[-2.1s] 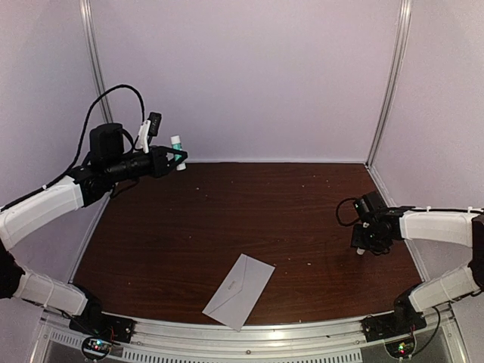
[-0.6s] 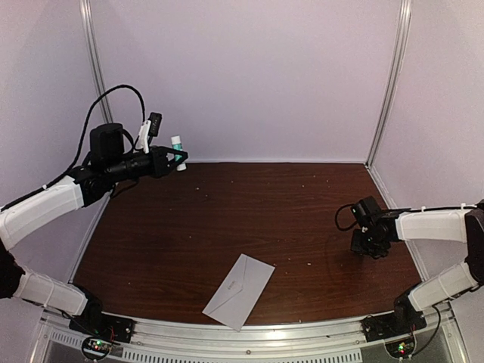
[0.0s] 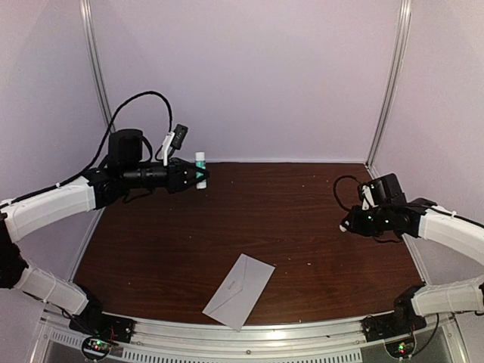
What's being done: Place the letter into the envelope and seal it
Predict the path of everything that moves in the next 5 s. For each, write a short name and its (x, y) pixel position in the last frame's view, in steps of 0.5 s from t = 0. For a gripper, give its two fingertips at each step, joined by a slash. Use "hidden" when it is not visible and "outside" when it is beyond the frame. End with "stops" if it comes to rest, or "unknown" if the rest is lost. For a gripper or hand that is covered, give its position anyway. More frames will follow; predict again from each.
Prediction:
green and white glue stick: (200, 170) (230, 203) (233, 210) (236, 217) (238, 222) (238, 225) (236, 229) (233, 240) (228, 250) (222, 257) (219, 261)
small white cap: (344, 227) (290, 204) (276, 205) (261, 205) (251, 206) (246, 208) (243, 213) (239, 226) (234, 237) (228, 244) (224, 248)
robot's left gripper: (206, 172)/(208, 174) (236, 207)/(236, 211) (243, 220)/(242, 224) (245, 225)/(244, 229) (244, 226)/(243, 231) (244, 229)/(243, 233) (242, 234)/(241, 238) (238, 243)/(238, 247) (233, 250)/(232, 254) (229, 256)/(228, 260) (226, 261)/(225, 265)
robot's right gripper: (342, 223)/(348, 225) (289, 201)/(292, 201) (263, 199)/(265, 199) (254, 200)/(257, 199) (250, 203)/(253, 202) (246, 204)/(248, 203) (241, 209)/(244, 207) (235, 226)/(238, 223) (230, 236)/(233, 233) (225, 243)/(228, 240) (220, 249)/(223, 246)

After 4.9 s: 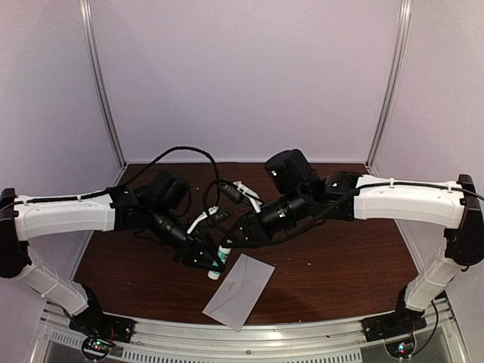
green and white glue stick: (219, 262) (222, 252) (229, 225) (230, 203) (231, 202) (245, 199) (275, 209) (301, 234) (299, 242) stops
small white cap: (225, 249) (226, 239) (232, 210) (231, 187) (231, 186) (246, 184) (263, 181) hidden hidden hidden hidden
robot's left gripper: (226, 261)/(225, 265) (225, 257)/(225, 261) (236, 225)/(236, 230) (237, 204)/(238, 209) (237, 205)/(238, 210) (236, 202)/(238, 213) (188, 160)/(201, 164) (168, 158)/(185, 160) (169, 161)/(186, 163) (166, 161)/(184, 161) (122, 184)/(144, 179)
robot's right gripper: (221, 249)/(223, 246) (220, 244)/(223, 241) (229, 250)/(241, 240) (236, 205)/(250, 202) (223, 192)/(230, 190) (227, 190)/(234, 189) (286, 197)/(292, 197) (296, 231)/(302, 231) (293, 237)/(304, 236) (285, 234)/(306, 232) (303, 186)/(327, 189)

